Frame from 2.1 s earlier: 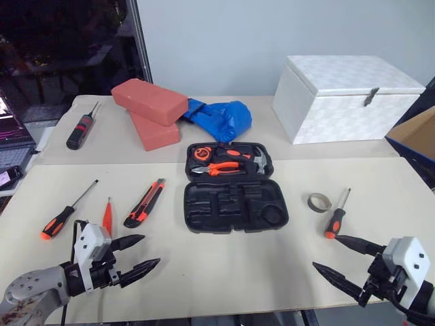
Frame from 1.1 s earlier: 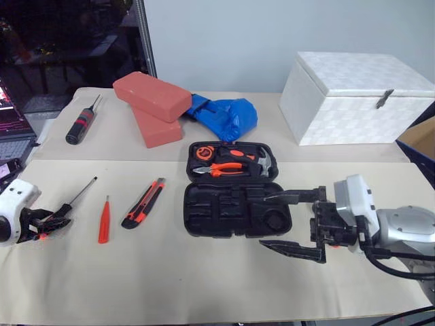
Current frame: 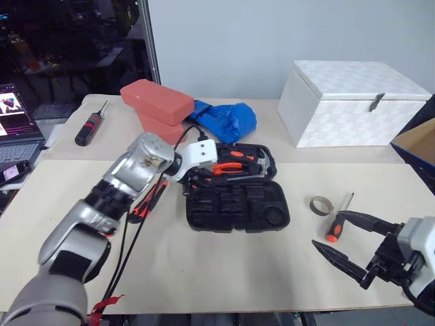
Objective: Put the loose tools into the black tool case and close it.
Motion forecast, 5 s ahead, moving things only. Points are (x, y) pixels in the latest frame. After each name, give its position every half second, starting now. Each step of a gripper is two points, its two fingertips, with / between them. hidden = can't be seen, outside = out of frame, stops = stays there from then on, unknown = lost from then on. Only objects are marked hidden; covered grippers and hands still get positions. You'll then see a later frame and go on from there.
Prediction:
black and orange screwdriver: (222, 180) (224, 186) (224, 186) (226, 188) (228, 189) (230, 190) (226, 189) (223, 190) (219, 190) stops
black and orange screwdriver: (338, 221) (344, 224) (345, 224) (349, 226) (354, 229) (360, 232) (316, 213) (256, 198) (252, 200) stops
orange voltage tester pen: (112, 216) (116, 213) (116, 213) (121, 214) (122, 214) (122, 213) (117, 214) (112, 215) (110, 216) stops
orange and black utility knife: (148, 201) (152, 199) (152, 199) (156, 200) (158, 200) (159, 200) (155, 200) (152, 201) (149, 202) stops
roll of black tape: (322, 206) (326, 208) (326, 208) (330, 211) (332, 212) (334, 212) (334, 212) (333, 212) (328, 210) (322, 207) hidden
black tool case: (236, 188) (239, 187) (239, 188) (243, 188) (244, 188) (245, 189) (243, 189) (242, 189) (238, 190) stops
left gripper: (212, 177)/(215, 185) (219, 182)/(218, 188) (230, 177)/(228, 185) (232, 185)/(232, 190) (241, 188)/(242, 206) (249, 191)/(253, 223) (206, 196)/(213, 227) (169, 208)/(178, 238) (168, 206)/(179, 236) (161, 198)/(174, 223) (132, 201)/(142, 215)
right gripper: (337, 212)/(311, 240) (336, 209)/(308, 238) (333, 205)/(304, 231) (343, 204)/(313, 225) (350, 217)/(335, 232) (358, 230)/(358, 239) (320, 212)/(321, 220) (266, 193)/(267, 201) (261, 190)/(261, 201) (248, 193)/(247, 197) (250, 191)/(250, 210)

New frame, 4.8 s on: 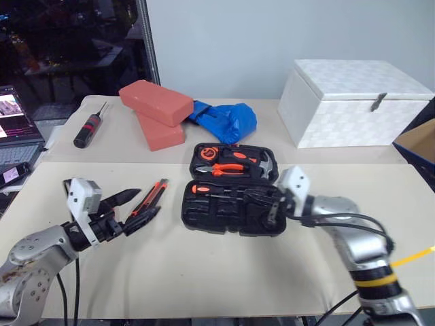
black and orange screwdriver: (216, 190) (217, 190) (223, 190) (224, 190) (224, 190) (224, 190) (224, 190) (224, 190) (223, 190) (224, 190) (228, 191)
black and orange screwdriver: (250, 200) (251, 200) (258, 201) (259, 202) (258, 202) (258, 202) (258, 201) (258, 201) (257, 201) (259, 202) (262, 202)
orange voltage tester pen: (109, 219) (110, 219) (145, 196) (204, 196) (221, 202) (220, 202) (220, 202) (220, 202) (219, 202) (220, 202) (223, 202)
orange and black utility knife: (147, 202) (148, 203) (154, 201) (154, 201) (154, 201) (154, 200) (155, 200) (156, 200) (154, 200) (155, 200) (196, 193)
black tool case: (235, 190) (235, 190) (241, 191) (242, 191) (242, 191) (242, 191) (242, 190) (243, 190) (241, 190) (242, 191) (245, 191)
left gripper: (142, 190)/(161, 207) (116, 217)/(114, 226) (138, 198)/(140, 206) (192, 193)/(193, 201) (210, 196)/(211, 204) (219, 183)/(219, 191) (220, 197)/(220, 200) (223, 198)/(222, 202) (190, 169)/(197, 173) (160, 193)/(173, 198) (188, 189)/(196, 206)
right gripper: (245, 191)/(244, 195) (257, 190)/(258, 232) (263, 189)/(259, 230) (296, 195)/(284, 234) (309, 200)/(293, 239) (310, 200)/(293, 238) (311, 198)/(293, 236) (311, 204)/(292, 240) (308, 201)/(290, 237) (303, 197)/(286, 233) (306, 201)/(290, 237)

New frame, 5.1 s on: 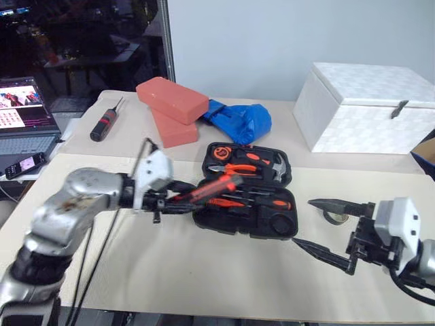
orange and black utility knife: (206, 192) (225, 214) (233, 220) stops
roll of black tape: (336, 215) (333, 213) (335, 214) (333, 213) (332, 212) (333, 213) (334, 214) (336, 214) (338, 215) (337, 214) (283, 217)
left gripper: (196, 187)/(203, 206) (213, 209)/(215, 222) (220, 213)/(223, 226) (227, 213)/(228, 220) (237, 215)/(237, 220) (247, 208)/(246, 213) (239, 207)/(238, 210) (243, 203)/(243, 212) (243, 197)/(244, 217) (241, 194)/(243, 215) (213, 208)/(215, 230)
right gripper: (307, 202)/(292, 238) (318, 209)/(307, 248) (323, 210)/(314, 252) (323, 209)/(313, 249) (327, 216)/(312, 252) (336, 217)/(317, 250) (338, 215)/(321, 251) (340, 209)/(325, 238) (339, 203)/(329, 216) (338, 212)/(334, 218) (282, 221)/(277, 228)

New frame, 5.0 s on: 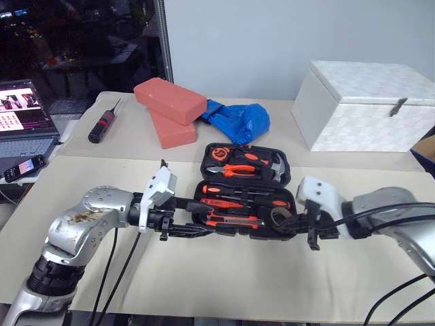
black and orange screwdriver: (227, 192) (225, 191) (224, 190) (222, 191) (218, 194) (207, 198) (202, 197) (196, 206) (195, 210) hidden hidden
black and orange screwdriver: (262, 202) (260, 202) (258, 201) (257, 203) (255, 208) (247, 211) (240, 207) (235, 221) (235, 223) hidden hidden
orange voltage tester pen: (222, 204) (221, 203) (219, 203) (217, 204) (214, 207) (203, 213) (199, 212) (191, 220) (190, 225) hidden hidden
orange and black utility knife: (232, 221) (231, 221) (229, 220) (227, 222) (223, 227) (214, 232) (209, 230) (199, 240) (199, 245) hidden hidden
roll of black tape: (283, 217) (281, 220) (279, 222) (278, 225) (274, 232) (266, 235) (260, 230) (251, 247) (252, 251) hidden hidden
black tool case: (245, 192) (243, 192) (242, 191) (241, 192) (238, 195) (228, 193) (222, 187) (217, 200) (214, 220) (212, 231) (201, 209)
left gripper: (213, 208)/(215, 230) (209, 190)/(210, 204) (204, 172)/(204, 179) (203, 157)/(203, 162) (203, 156)/(203, 161) (188, 156)/(188, 160) (178, 152)/(178, 156) (172, 163)/(171, 167) (130, 192)/(130, 209) (149, 214)/(142, 242) (166, 212)/(164, 244)
right gripper: (282, 221)/(277, 228) (284, 197)/(282, 202) (286, 173)/(286, 177) (278, 164)/(279, 168) (282, 163)/(283, 168) (276, 158)/(276, 163) (272, 151)/(272, 156) (276, 172)/(276, 176) (281, 204)/(276, 213) (294, 283)/(293, 286) (263, 219)/(263, 222)

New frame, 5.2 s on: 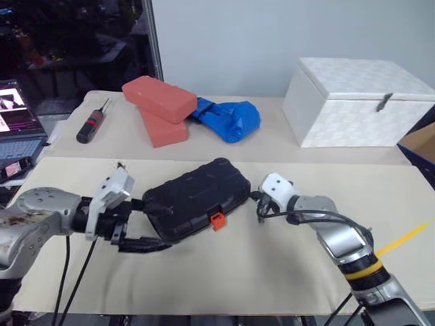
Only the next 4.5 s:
black tool case: (196, 200) (198, 201) (198, 201) (191, 197) (183, 192) (184, 193) (183, 193) (181, 193) (178, 192) (177, 191)
left gripper: (173, 211)/(173, 244) (188, 210)/(192, 240) (190, 213)/(193, 242) (190, 209)/(193, 238) (187, 205)/(191, 234) (179, 204)/(183, 233) (179, 205)/(181, 234) (178, 204)/(181, 233) (177, 202)/(181, 230) (178, 202)/(183, 229)
right gripper: (250, 194)/(251, 197) (243, 219)/(234, 232) (229, 223)/(220, 232) (226, 198)/(222, 203) (227, 176)/(224, 182) (227, 192)/(216, 204) (211, 204)/(205, 212) (207, 203)/(206, 206) (203, 196)/(202, 198) (188, 185)/(188, 187)

